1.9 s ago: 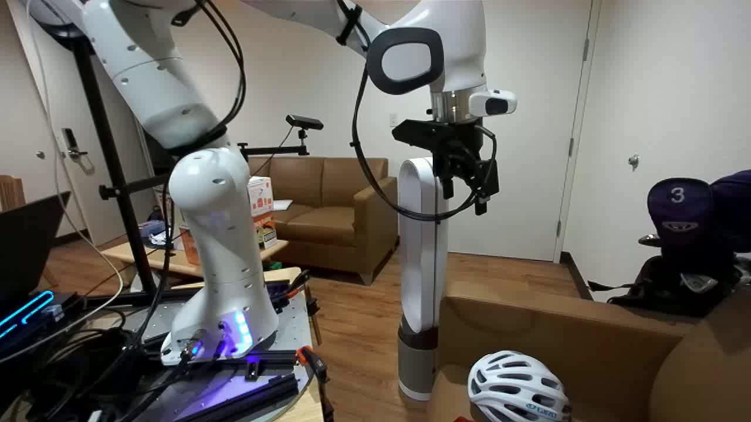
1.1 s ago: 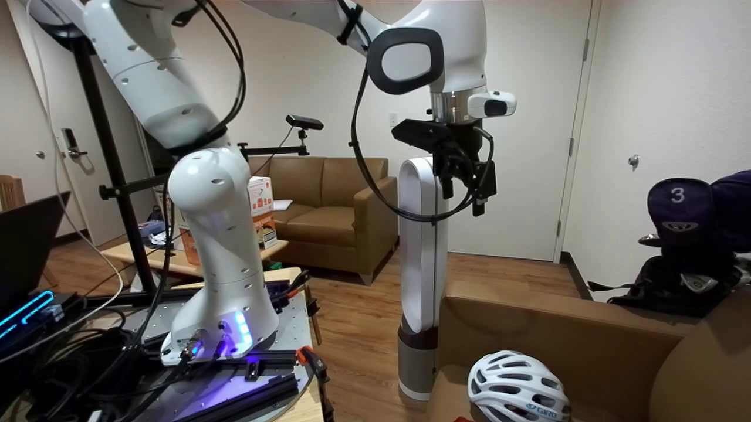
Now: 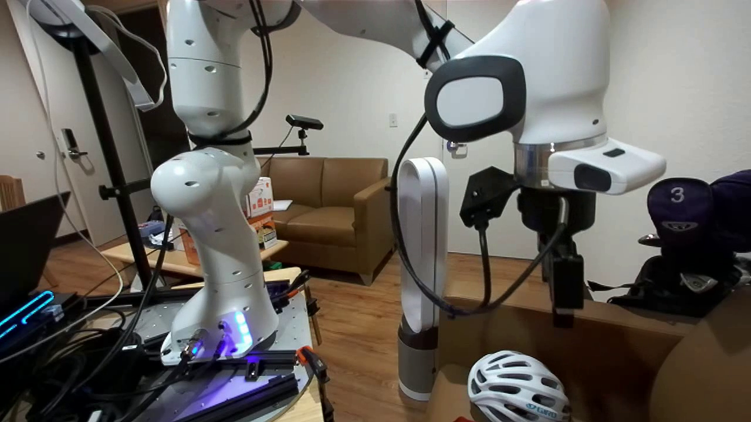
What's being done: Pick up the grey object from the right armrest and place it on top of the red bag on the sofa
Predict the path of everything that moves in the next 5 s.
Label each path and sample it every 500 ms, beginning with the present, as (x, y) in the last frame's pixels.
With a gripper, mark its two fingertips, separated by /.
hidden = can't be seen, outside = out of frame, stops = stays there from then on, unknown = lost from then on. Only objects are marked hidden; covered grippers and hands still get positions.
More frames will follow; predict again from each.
gripper: (561, 324)/(551, 284) (563, 401)/(566, 353) (573, 407)/(580, 360) outside outside outside outside outside outside outside outside

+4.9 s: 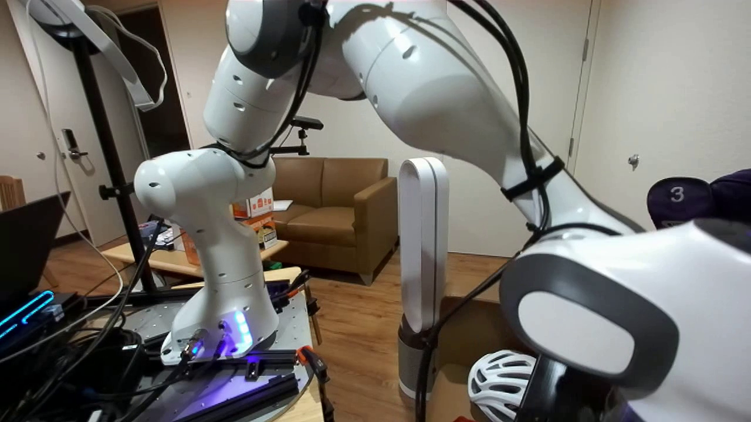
gripper: outside outside outside outside outside outside (720, 351)/outside (734, 325)/outside outside outside outside

